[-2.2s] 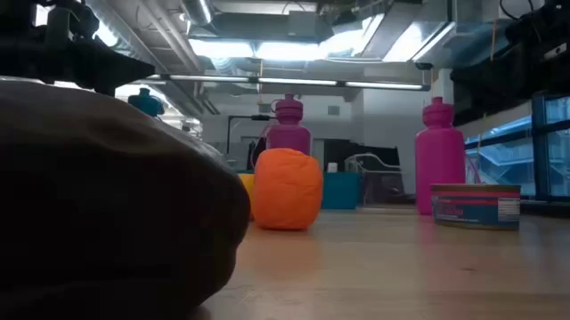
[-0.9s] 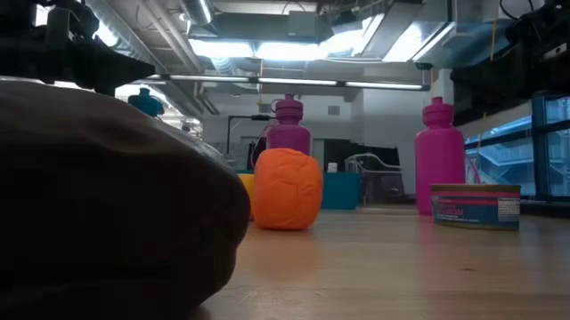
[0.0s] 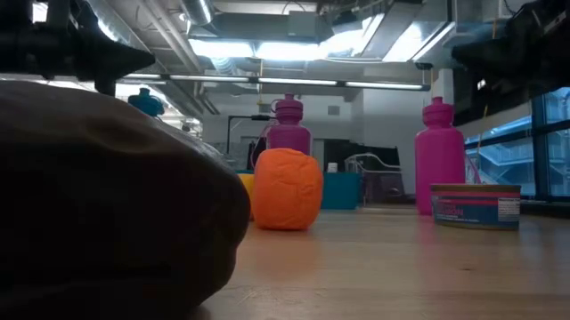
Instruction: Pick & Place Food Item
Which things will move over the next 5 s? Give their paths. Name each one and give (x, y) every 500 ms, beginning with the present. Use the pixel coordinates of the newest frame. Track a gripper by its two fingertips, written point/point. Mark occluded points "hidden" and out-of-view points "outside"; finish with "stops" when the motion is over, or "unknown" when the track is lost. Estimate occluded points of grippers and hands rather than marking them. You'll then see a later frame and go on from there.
robot's left gripper: (157, 63)/(157, 63) (155, 54)/(152, 48) (169, 40)/(163, 24) (180, 39)/(174, 24) (178, 34)/(169, 19) (178, 35)/(170, 21) (179, 39)/(170, 25) stops
robot's right gripper: (454, 46)/(453, 47) (453, 23)/(450, 27) outside (400, 21)/(401, 36) (412, 75)/(425, 86) (423, 78)/(433, 86) (432, 85)/(443, 91) (432, 95)/(445, 101) (430, 97)/(444, 103) (425, 106)/(440, 110) (429, 107)/(436, 109)

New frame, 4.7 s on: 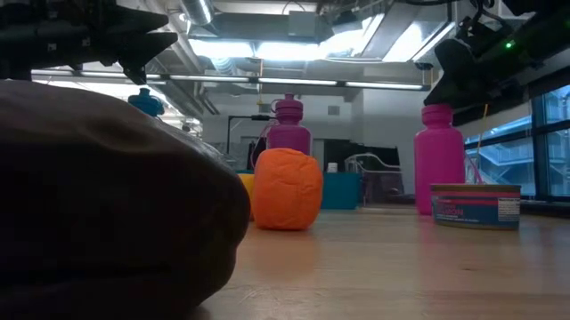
pink water bottle: (439, 159) (438, 159) (436, 159) (420, 148) (417, 86) (430, 65) (413, 73) (346, 60) (326, 47) (319, 49) (313, 50)
robot's left gripper: (179, 40)/(171, 27) (179, 41)/(172, 27) (179, 41)/(172, 27) (179, 41)/(172, 28) (179, 44)/(172, 30) (179, 43)/(172, 30) (184, 55)/(180, 42) (221, 43)/(221, 33) (261, 41)/(264, 22) (299, 23)/outside (317, 10)/outside
robot's right gripper: (426, 106)/(439, 110) (431, 107)/(434, 108) (428, 106)/(432, 107) (413, 88)/(416, 90) (412, 28)/(414, 30) (423, 13)/(425, 15) (400, 20)/(402, 22) (344, 2)/(344, 5) outside outside outside

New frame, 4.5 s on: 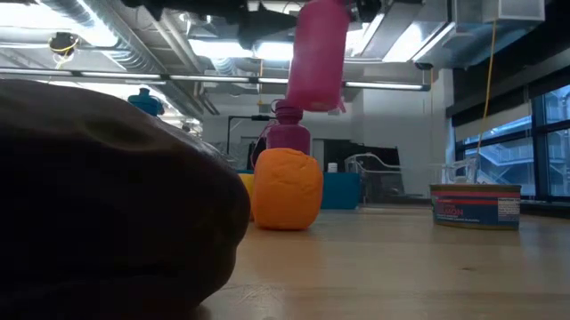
pink water bottle: (319, 49) (313, 50) (308, 50) (305, 51) (306, 50) (307, 50) (305, 52) (295, 49) (252, 29) (234, 59) (223, 92)
robot's left gripper: (299, 23)/outside (317, 10)/outside (317, 8)/outside (316, 12)/outside (317, 7)/outside (317, 7)/outside (316, 9)/outside (307, 4)/outside outside (233, 29)/(239, 22) (218, 64)/(226, 60)
robot's right gripper: outside outside outside outside outside outside outside outside outside (377, 2)/(376, 18) (391, 23)/(388, 40)

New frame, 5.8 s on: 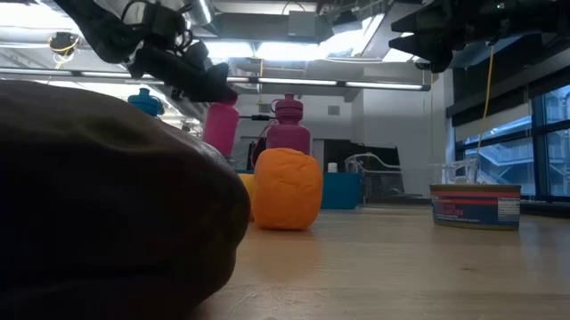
pink water bottle: (219, 132) (217, 139) (215, 146) (216, 153) (216, 159) stops
robot's left gripper: (220, 98)/(229, 97) (211, 104)/(219, 101) (209, 111)/(218, 108) (214, 121)/(222, 119) (213, 128)/(222, 126) (213, 128)/(224, 125) (212, 127)/(225, 123) (206, 88)/(219, 84) (196, 49)/(205, 41) (169, 50)/(173, 37) (155, 79)/(162, 71)
robot's right gripper: (391, 28)/(389, 44) (391, 30)/(389, 46) (391, 28)/(389, 45) (391, 29)/(389, 45) (391, 29)/(389, 45) (391, 29)/(389, 45) (391, 29)/(389, 45) (391, 29)/(389, 45) (391, 22)/(388, 39) outside/(376, 23) (368, 7)/(358, 31)

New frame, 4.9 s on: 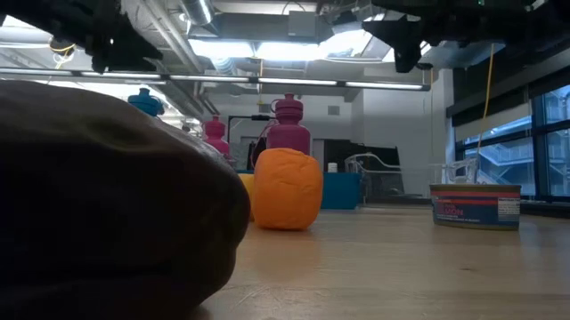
blue water bottle: (142, 155) (142, 155) (142, 155) (142, 155) (142, 155) (142, 154) (142, 154) (151, 148) (153, 100) (163, 85) (173, 107)
robot's left gripper: (157, 75)/(164, 65) (160, 90)/(166, 84) (155, 102)/(161, 100) (154, 102)/(161, 99) (153, 106)/(158, 102) (154, 105)/(156, 103) (156, 102)/(157, 102) (164, 90)/(164, 89) (162, 50)/(163, 49) (174, 37)/(176, 37) (184, 62)/(185, 62)
robot's right gripper: (371, 2)/(361, 26) (353, 16)/(345, 39) (350, 17)/(343, 39) stops

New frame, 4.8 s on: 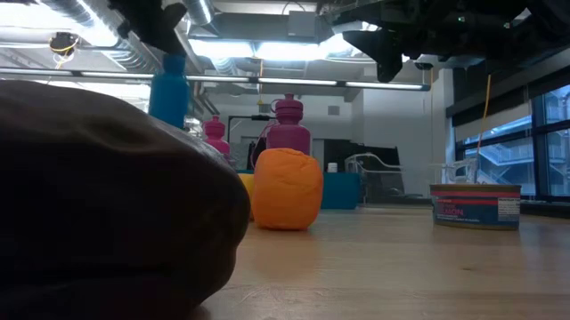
blue water bottle: (168, 100) (180, 118) (179, 132) (177, 146) (177, 152) (178, 158) (178, 161) (176, 161) stops
robot's left gripper: (179, 56)/(181, 56) (187, 74)/(188, 74) (186, 89)/(188, 89) (182, 101)/(184, 101) (180, 107)/(182, 107) (180, 113)/(182, 113) (182, 116)/(185, 116) (178, 116)/(185, 116) (185, 108)/(196, 108) (192, 72)/(202, 66) (209, 34)/(209, 19)
robot's right gripper: (351, 13)/(342, 35) (351, 13)/(342, 35) (351, 13)/(342, 35) (351, 13)/(342, 35) (350, 14)/(342, 36) (350, 14)/(342, 36) (352, 12)/(343, 34) (352, 12)/(343, 34) (352, 12)/(343, 34) (349, 17)/(342, 38) outside/(343, 20)

